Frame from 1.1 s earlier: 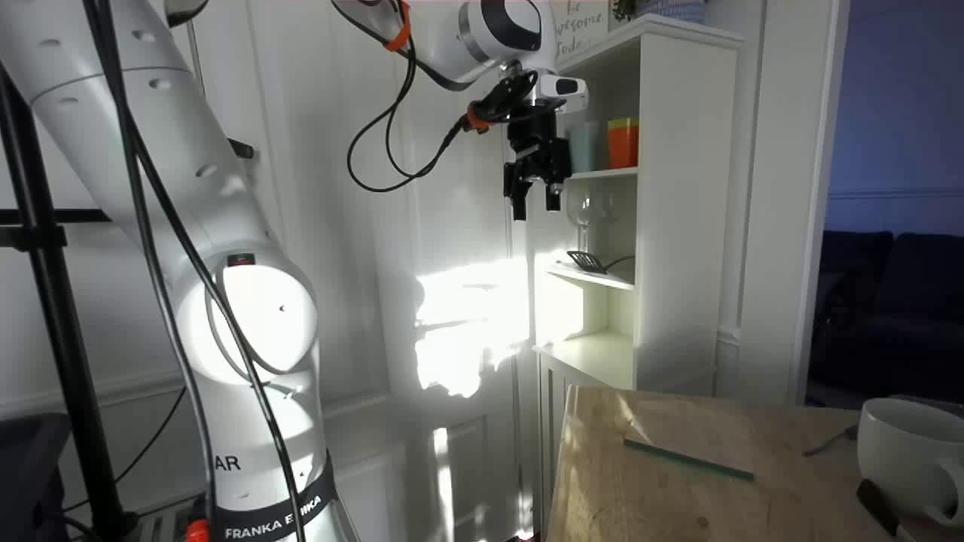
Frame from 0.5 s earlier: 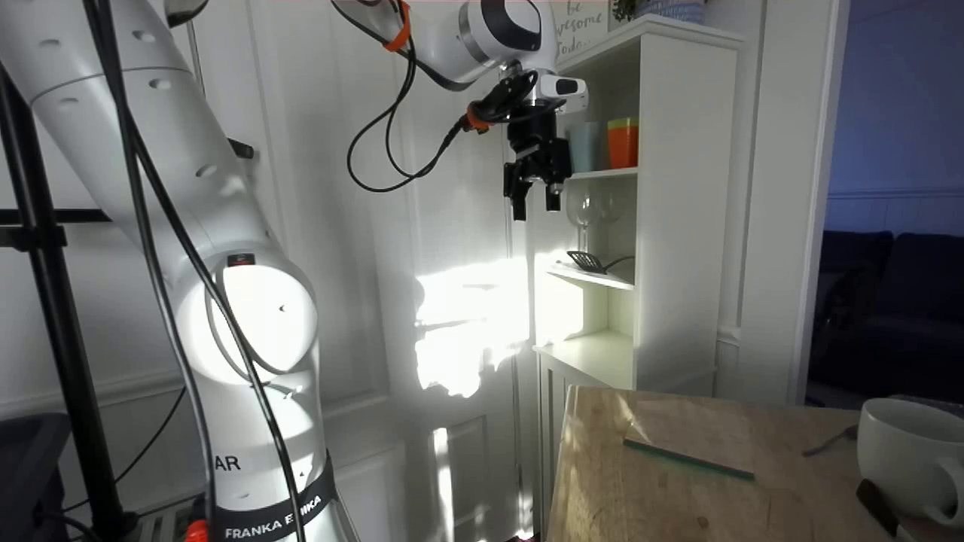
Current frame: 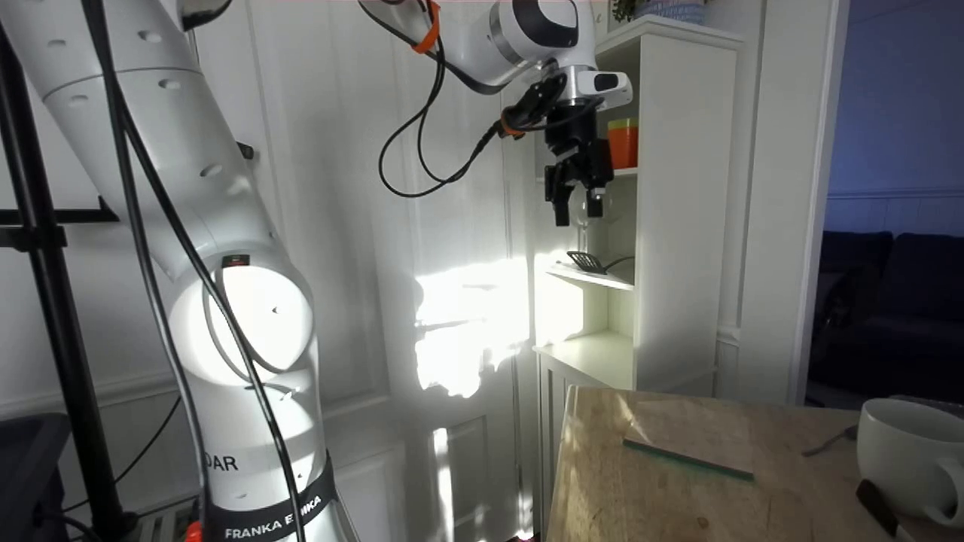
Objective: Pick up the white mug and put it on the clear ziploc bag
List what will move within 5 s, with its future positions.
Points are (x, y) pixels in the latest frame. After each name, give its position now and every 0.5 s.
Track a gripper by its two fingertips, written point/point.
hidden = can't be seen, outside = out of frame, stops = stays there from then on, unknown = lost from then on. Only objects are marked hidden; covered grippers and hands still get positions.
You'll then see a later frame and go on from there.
gripper: (596, 216)/(566, 225) (674, 235)/(640, 237) (746, 259)/(696, 250) (836, 294)/(761, 278) (902, 323)/(813, 304) (901, 321)/(813, 302) (960, 380)/(860, 352) outside/(902, 404) outside/(918, 419) outside/(949, 451) outside/(956, 451)

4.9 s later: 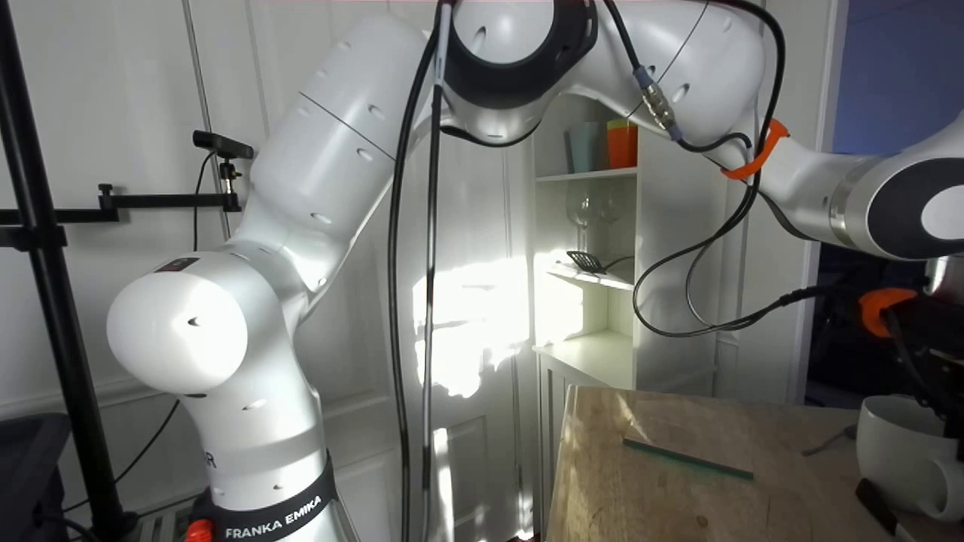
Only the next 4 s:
white mug: (914, 456) (859, 415) (804, 373) (732, 358) (694, 373) (681, 392) stops
gripper: outside/(957, 455) (943, 409)/(933, 405) (862, 367)/(853, 364) (770, 350)/(762, 347) (728, 365)/(722, 363) (711, 382)/(706, 380) (712, 387)/(703, 383) (729, 380)/(690, 365) (727, 288)/(667, 273)

